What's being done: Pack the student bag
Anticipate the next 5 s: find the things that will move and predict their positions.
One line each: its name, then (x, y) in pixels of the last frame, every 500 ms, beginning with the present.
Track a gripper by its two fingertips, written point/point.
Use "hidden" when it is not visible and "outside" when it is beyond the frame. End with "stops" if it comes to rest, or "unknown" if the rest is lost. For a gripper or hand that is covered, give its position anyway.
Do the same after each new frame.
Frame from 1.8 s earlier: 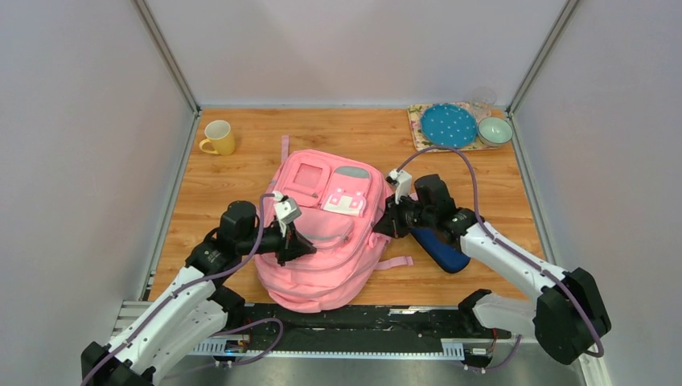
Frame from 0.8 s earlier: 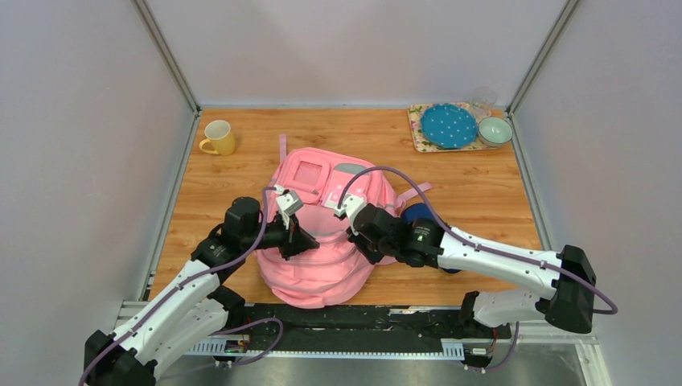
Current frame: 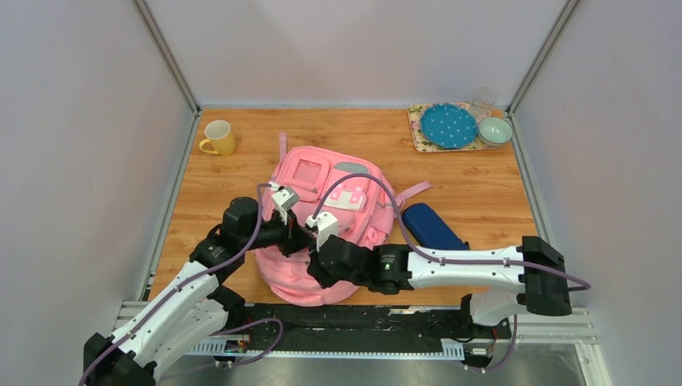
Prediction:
robot's left gripper: (317, 239)/(317, 239) (312, 233)/(312, 233) (311, 232)/(311, 232) (311, 233)/(311, 233) (300, 221)/(310, 227) (288, 230)/(303, 241) (298, 251)/(307, 260) (289, 250)/(300, 258) (294, 261)/(303, 266) (299, 261)/(306, 264) (308, 261)/(308, 261)
robot's right gripper: (309, 271)/(309, 271) (317, 271)/(330, 265) (335, 241)/(349, 243) (329, 233)/(340, 238) (330, 223)/(331, 224) (332, 224)/(332, 224) (332, 225)/(333, 225) (334, 224)/(335, 225) stops

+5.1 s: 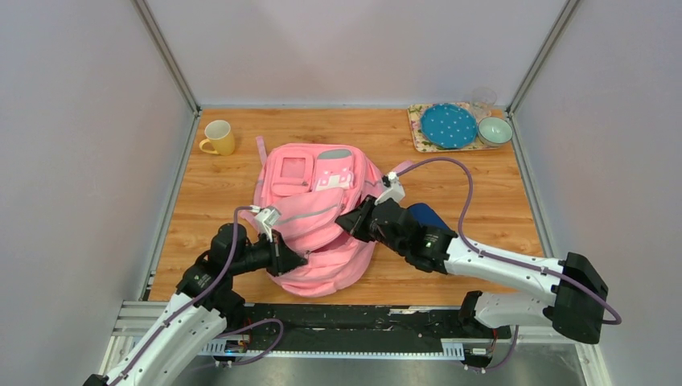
pink backpack: (319, 219) (325, 213) (329, 209) stops
robot's left gripper: (306, 259)/(306, 259) (284, 250)/(284, 250) (256, 240)/(273, 238) (273, 231)/(294, 237) (290, 214)/(308, 229) (310, 212)/(328, 236) (319, 228)/(334, 252) (317, 229)/(320, 232) (295, 222)/(317, 238) (313, 220)/(335, 238) (353, 242)/(370, 260)
robot's right gripper: (339, 218)/(340, 218) (364, 204)/(365, 204) (362, 205)/(362, 205) (358, 207)/(358, 207) (356, 209)/(356, 209) (356, 210)/(357, 210) (356, 209)/(357, 209) (359, 208)/(360, 209) (410, 209)/(427, 218) (457, 224)/(477, 246) (445, 235)/(461, 256)

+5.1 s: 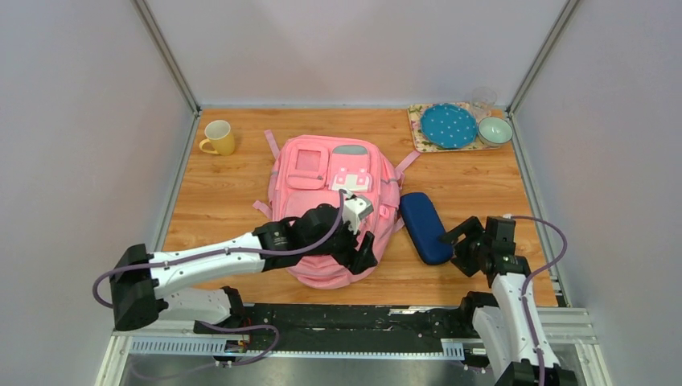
robot's left gripper: (359, 245)/(377, 262) (387, 250)/(403, 266) (401, 254)/(418, 269) (408, 251)/(425, 265) (406, 258)/(422, 273) (408, 261)/(422, 275) (410, 265)/(423, 278) (410, 267)/(422, 280) (410, 274)/(421, 287) stops
robot's right gripper: (438, 237)/(452, 257) (446, 219)/(458, 239) (439, 217)/(454, 235) (432, 225)/(446, 242) (425, 224)/(437, 239) (426, 224)/(436, 235) (426, 230)/(435, 237) (422, 230)/(434, 237) (418, 233)/(431, 240) (417, 239)/(433, 246) (419, 242)/(433, 248)

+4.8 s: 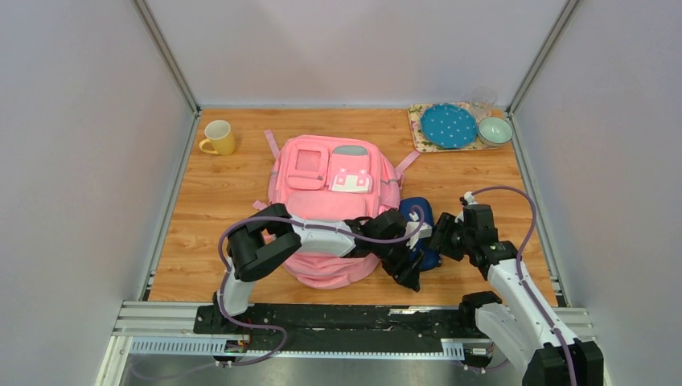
dark blue pencil case: (419, 234) (419, 233) (420, 231) (440, 222) (453, 212) (438, 216) (434, 216) (428, 218) (422, 222) (410, 230) (390, 240)
robot's left gripper: (408, 277)/(420, 290) (408, 277)/(419, 290) (407, 273)/(419, 285) (420, 262)/(431, 280) (357, 216)/(374, 241) (316, 216)/(334, 240) (323, 221)/(339, 246) (330, 231)/(335, 241) (335, 221)/(335, 221) (339, 198)/(339, 198) (344, 199)/(344, 199)
robot's right gripper: (421, 242)/(433, 248) (419, 238)/(433, 244) (418, 246)/(428, 250) (435, 238)/(441, 242) (445, 230)/(451, 235) (433, 233)/(439, 237) (430, 233)/(436, 237) (428, 233)/(434, 237) (421, 241)/(426, 244) (413, 252)/(417, 255) (398, 258)/(401, 261)

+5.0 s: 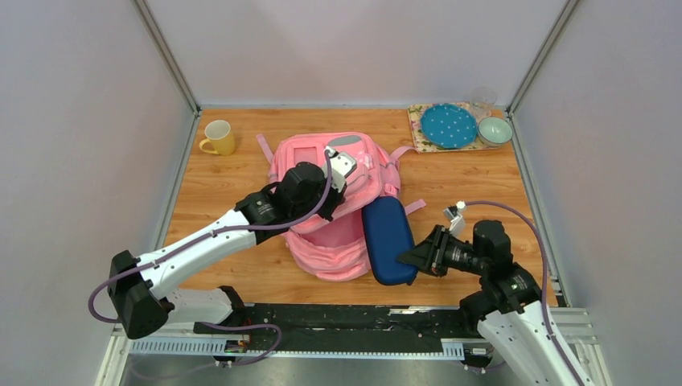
pink backpack: (334, 204) (334, 205) (329, 206) (339, 217) stops
dark blue pencil case: (389, 241) (355, 226) (340, 208) (343, 217) (341, 209) (343, 210) hidden hidden hidden hidden hidden
robot's left gripper: (344, 198)/(344, 198) (344, 199)/(344, 199) (339, 200)/(339, 200) (343, 209)/(343, 209) (341, 207)/(341, 207) (342, 208)/(342, 208) (333, 222)/(348, 236) (280, 220)/(305, 230) (280, 230)/(300, 230) (296, 233)/(305, 233) (303, 233)/(303, 233)
robot's right gripper: (397, 259)/(400, 261) (361, 241)/(365, 244) (328, 213)/(340, 222) (343, 232)/(351, 236) (339, 220)/(344, 222) (359, 222)/(374, 228) (394, 240)/(409, 248) (384, 247)/(398, 254) (369, 244)/(384, 251) (373, 248)/(386, 255) (375, 237)/(385, 241)

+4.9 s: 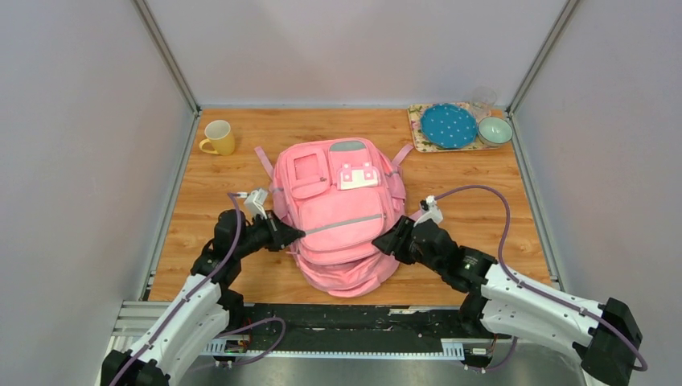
robot's left gripper: (303, 233)/(303, 233) (305, 231)/(305, 231) (305, 230)/(305, 230) (300, 235)/(309, 233) (295, 241)/(303, 241) (285, 240)/(302, 240) (268, 230)/(289, 229) (254, 225)/(276, 219) (272, 243)/(292, 237) (280, 231)/(297, 226) (290, 228)/(297, 227)
robot's right gripper: (374, 240)/(384, 245) (378, 214)/(391, 219) (401, 219)/(415, 224) (344, 258)/(362, 259) (324, 262)/(341, 265) (303, 265)/(329, 270) (318, 248)/(351, 261) (346, 222)/(373, 236) (296, 255)/(330, 263) (307, 251)/(334, 261) (297, 260)/(315, 270)

